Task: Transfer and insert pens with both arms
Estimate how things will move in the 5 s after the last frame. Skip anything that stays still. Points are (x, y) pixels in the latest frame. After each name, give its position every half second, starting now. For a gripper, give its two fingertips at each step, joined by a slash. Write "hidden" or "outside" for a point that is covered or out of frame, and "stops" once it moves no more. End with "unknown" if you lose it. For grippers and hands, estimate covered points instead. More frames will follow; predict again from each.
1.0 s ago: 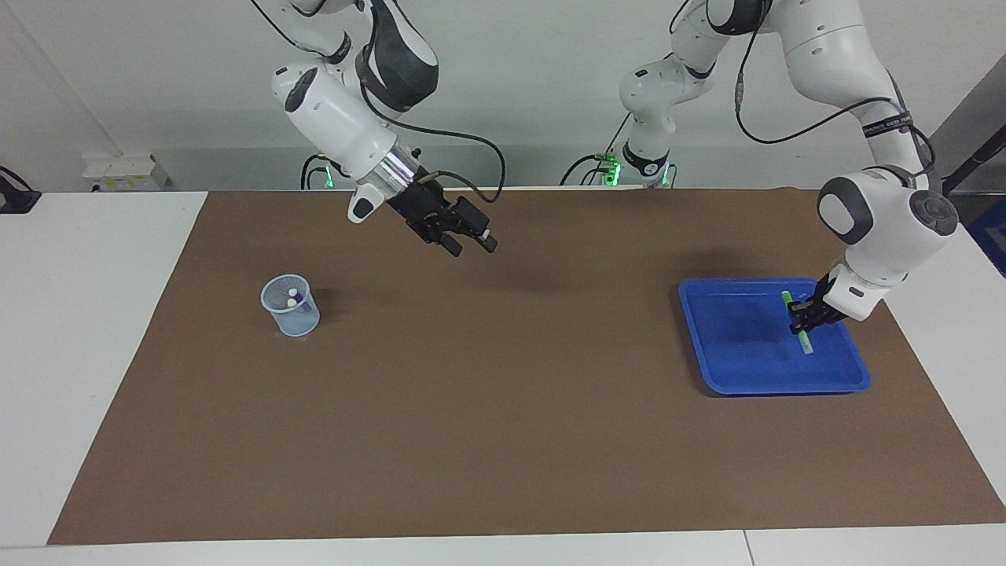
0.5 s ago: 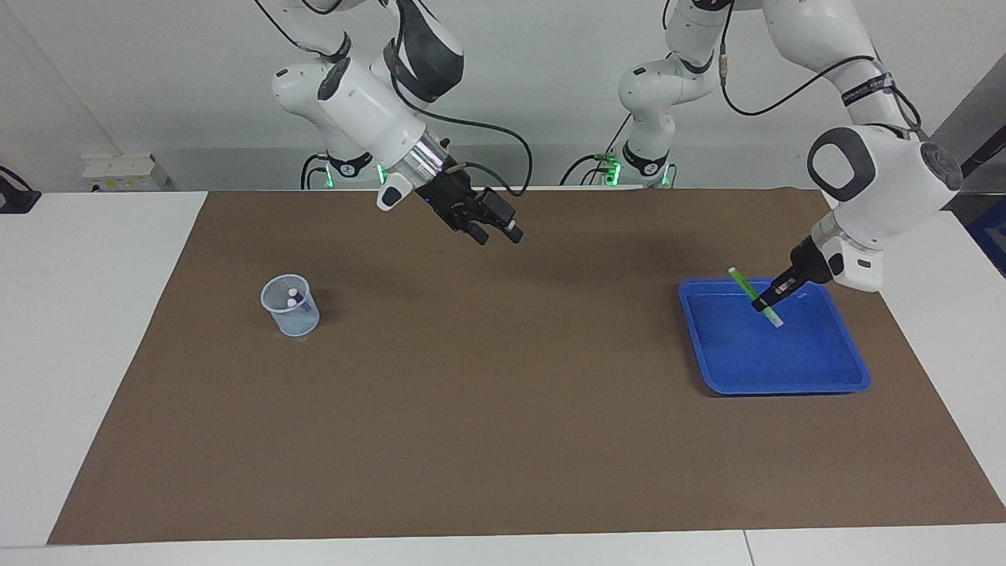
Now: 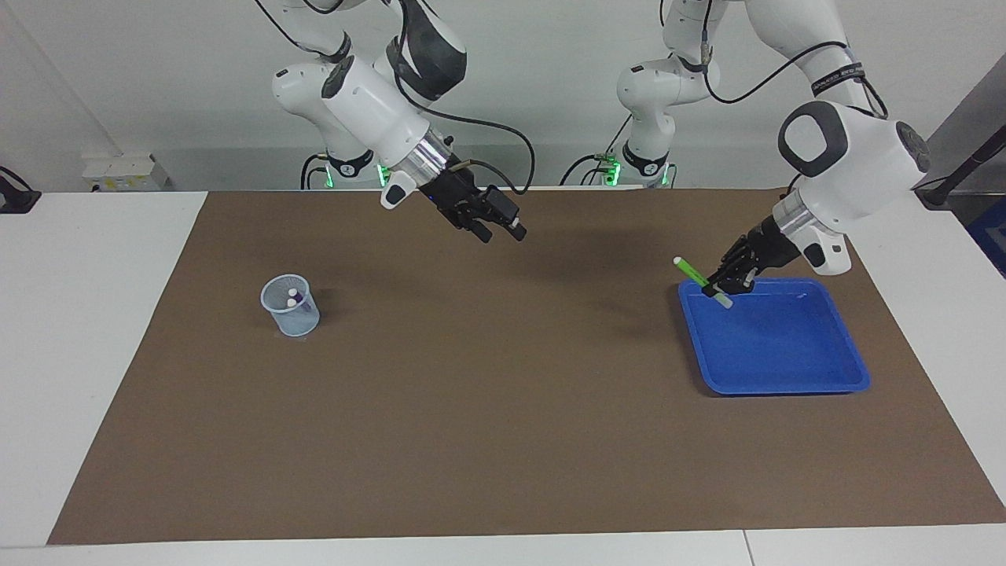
green pen: (703, 281) (665, 259) (632, 240) (621, 232) (618, 229) (618, 227) (618, 226) (618, 226) (619, 225) (613, 233) (551, 261)
robot's left gripper: (707, 294)/(708, 288) (667, 274)/(666, 267) (638, 249)/(636, 241) (628, 244)/(626, 236) (624, 239)/(622, 232) (624, 239)/(622, 231) (624, 237)/(622, 230) (625, 237)/(623, 229) (625, 236)/(623, 229) (632, 243)/(625, 211) (639, 244)/(640, 211)
robot's right gripper: (490, 238)/(522, 236) (512, 235)/(542, 232) (572, 212)/(604, 200) (587, 214)/(620, 199) (601, 221)/(622, 212) (599, 228)/(616, 220) (600, 228)/(617, 220) (604, 227)/(613, 223) (605, 227)/(613, 223) (601, 232)/(609, 229) (546, 268)/(554, 265)

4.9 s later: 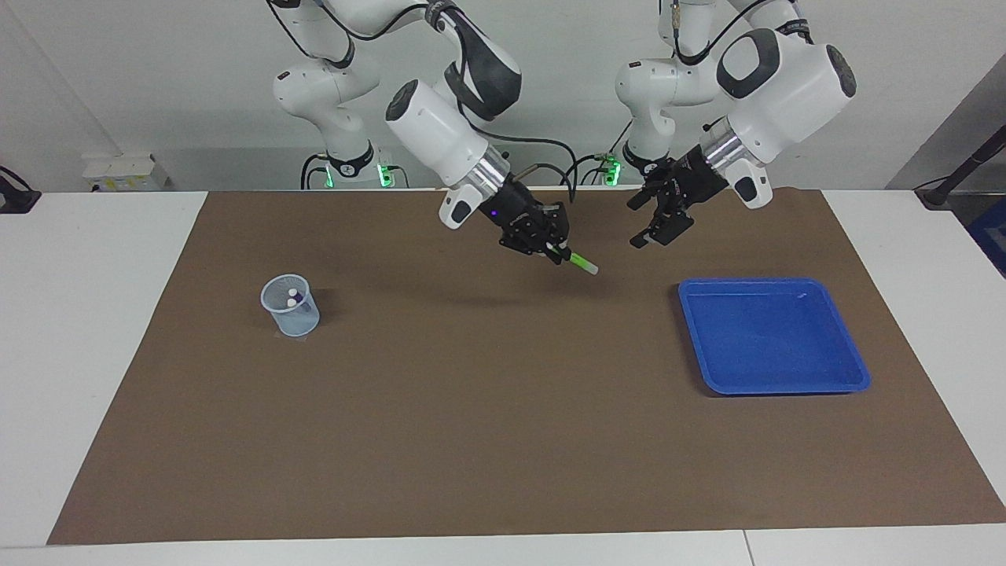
green pen: (572, 256) (464, 283) (321, 274) (285, 280) (294, 297) (296, 305) stops
robot's left gripper: (636, 244)/(633, 209) (675, 239)/(695, 217) (750, 234)/(775, 217) (760, 233)/(789, 216) (764, 230)/(801, 214) (776, 209)/(823, 198) (769, 204)/(823, 199) (764, 213)/(817, 207) stops
robot's right gripper: (559, 261)/(567, 258) (457, 288)/(466, 285) (315, 279)/(325, 276) (277, 277)/(287, 273) (288, 291)/(298, 287) (273, 293)/(312, 277) (260, 262)/(308, 243) (241, 215)/(296, 196) (239, 196)/(295, 180) (243, 203)/(299, 190) (244, 214)/(300, 202)

